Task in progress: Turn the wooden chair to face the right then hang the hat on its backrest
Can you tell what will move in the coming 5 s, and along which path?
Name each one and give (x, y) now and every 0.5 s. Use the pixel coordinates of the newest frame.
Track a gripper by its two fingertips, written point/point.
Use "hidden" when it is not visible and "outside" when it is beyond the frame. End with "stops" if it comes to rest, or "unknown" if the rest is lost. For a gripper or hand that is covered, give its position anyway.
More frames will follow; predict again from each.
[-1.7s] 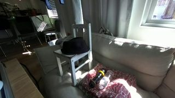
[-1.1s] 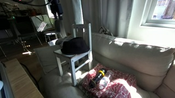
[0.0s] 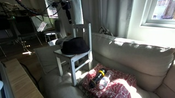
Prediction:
small white wooden chair: (74, 54) (74, 54) (74, 54) (74, 54) (74, 54) (75, 54) (75, 54) (75, 54) (74, 50) stops
black hat: (75, 46) (75, 46) (75, 46) (75, 46) (75, 46) (75, 46) (76, 46) (77, 46) (79, 44) (81, 45) (82, 47)
gripper: (71, 24)/(70, 21) (70, 23)/(71, 21) (71, 25)/(74, 23) (75, 27)/(78, 24) (76, 30)/(78, 28) (77, 30)/(78, 30) (76, 30)/(77, 29) (77, 29)/(77, 28) (77, 25)/(77, 25) (73, 22)/(73, 22) (71, 26)/(70, 26)

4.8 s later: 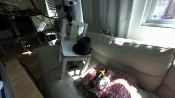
small white wooden chair: (74, 49) (74, 50) (74, 51) (73, 51) (73, 51) (72, 51) (71, 51) (69, 51) (69, 51) (71, 51) (72, 51)
black hat: (83, 46) (82, 47) (82, 48) (81, 48) (81, 47) (80, 45) (79, 45) (78, 45) (78, 45) (79, 46) (80, 46)
gripper: (71, 26)/(70, 25) (70, 27)/(69, 26) (69, 27)/(68, 27) (67, 28)/(66, 28) (69, 28)/(67, 27) (64, 28)/(63, 28) (62, 29)/(60, 29) (59, 29)/(58, 30) (60, 28)/(56, 28) (62, 25)/(55, 26) (64, 25)/(57, 26)

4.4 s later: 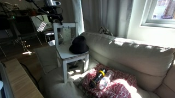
gripper: (62, 25)/(55, 26) (63, 25)/(56, 26) (64, 26)/(58, 27) (65, 26)/(59, 27) (64, 19)/(59, 19) (73, 9)/(68, 11) (79, 19)/(75, 20) (80, 21)/(75, 21) (81, 32)/(78, 30) (82, 42)/(81, 38) (79, 46)/(81, 42)

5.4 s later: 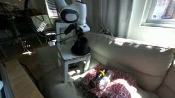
black hat: (81, 47) (81, 44) (82, 41) (83, 34) (85, 25) (82, 14) (66, 11) (58, 11) (58, 13) (59, 19) (63, 24)
gripper: (79, 47)/(80, 44) (80, 46)/(80, 46) (81, 41)/(81, 41) (83, 32)/(83, 31) (85, 22)/(85, 22) (80, 10)/(80, 10) (65, 5)/(65, 4) (55, 9)/(55, 8) (56, 11)/(56, 10) (57, 18)/(57, 17) (62, 24)/(62, 23)

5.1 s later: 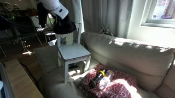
black hat: (65, 25) (65, 27) (64, 29) (63, 31) (63, 32) (63, 32) (61, 32) (59, 32) stops
gripper: (62, 25)/(62, 24) (63, 29)/(63, 25) (63, 33)/(62, 25) (61, 36)/(61, 28) (60, 39)/(60, 32) (60, 41)/(61, 34) (63, 39)/(64, 33) (64, 27)/(63, 20) (57, 11)/(54, 4) (53, 0)/outside outside

